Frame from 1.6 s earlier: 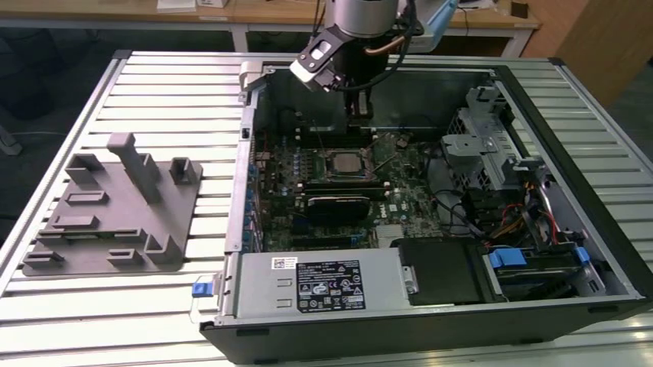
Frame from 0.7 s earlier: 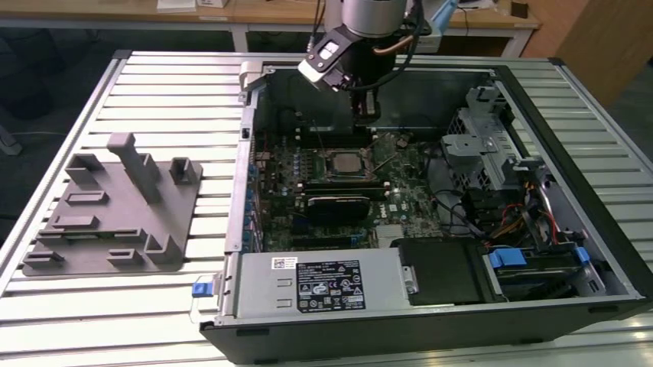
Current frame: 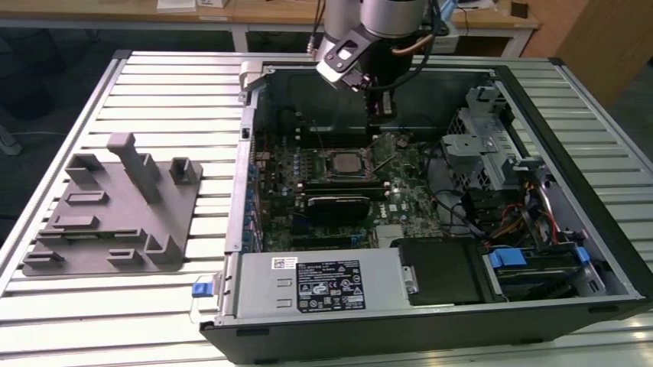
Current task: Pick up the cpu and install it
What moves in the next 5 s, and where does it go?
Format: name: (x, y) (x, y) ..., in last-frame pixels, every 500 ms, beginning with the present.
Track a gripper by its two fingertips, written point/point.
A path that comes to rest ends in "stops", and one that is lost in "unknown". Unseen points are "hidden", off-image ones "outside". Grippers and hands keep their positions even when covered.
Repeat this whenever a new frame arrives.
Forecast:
gripper: (371, 133)/(371, 133) (380, 133)/(380, 133) (388, 134)/(388, 133) (396, 135)/(396, 135) (402, 136)/(402, 136) (406, 139)/(406, 139) (406, 143)/(405, 143) (404, 146)/(404, 146) (400, 147)/(400, 147) (395, 147)/(395, 147) (389, 148)/(389, 148)

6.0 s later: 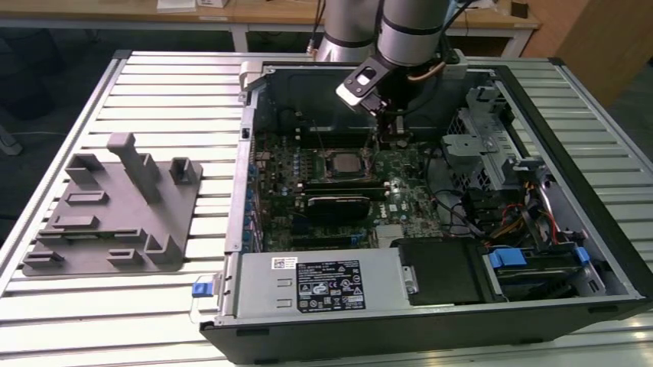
metal CPU socket lever: (373, 157) (373, 157) (371, 157) (368, 156) (366, 156) (364, 157) (362, 157) (360, 158) (357, 160) (355, 162) (353, 164)
gripper: (381, 148)/(381, 148) (380, 149)/(380, 148) (378, 149)/(378, 149) (376, 150)/(376, 149) (371, 150)/(371, 150) (369, 151)/(369, 150) (364, 152)/(364, 152) (360, 153)/(360, 153) (352, 154)/(352, 154) (346, 156)/(346, 155) (344, 156)/(344, 156)

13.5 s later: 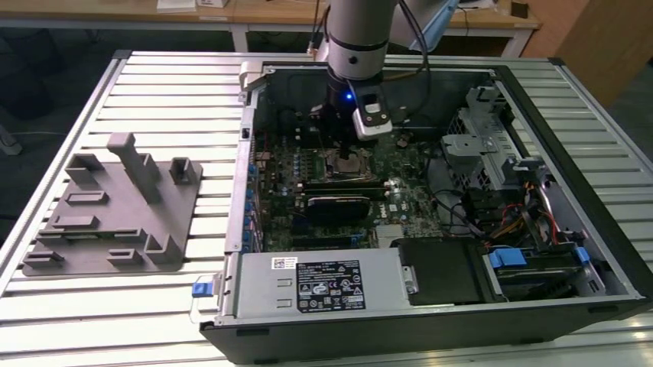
gripper: (344, 156)/(344, 156) (344, 156)/(344, 156) (344, 157)/(344, 157) (344, 158)/(343, 158) (342, 160)/(342, 160) (339, 161)/(338, 161) (336, 163)/(336, 163) (331, 164)/(331, 164) stops

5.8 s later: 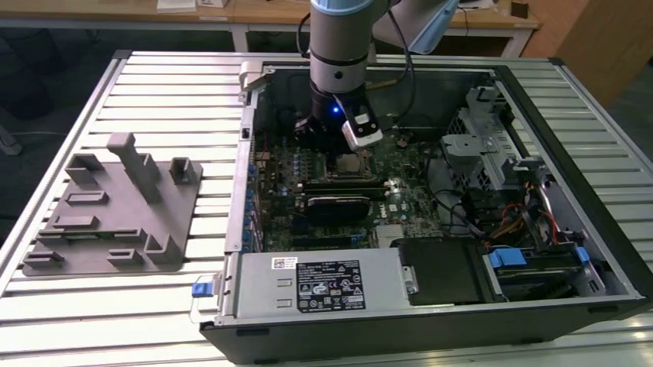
gripper: (330, 166)/(330, 166) (331, 165)/(330, 165) (331, 163)/(330, 163) (331, 163)/(330, 163) (331, 161)/(331, 161) (331, 158)/(331, 158) (331, 158)/(331, 158) (336, 158)/(336, 158) (343, 158)/(343, 158) (349, 158)/(349, 158) (350, 157)/(349, 157)

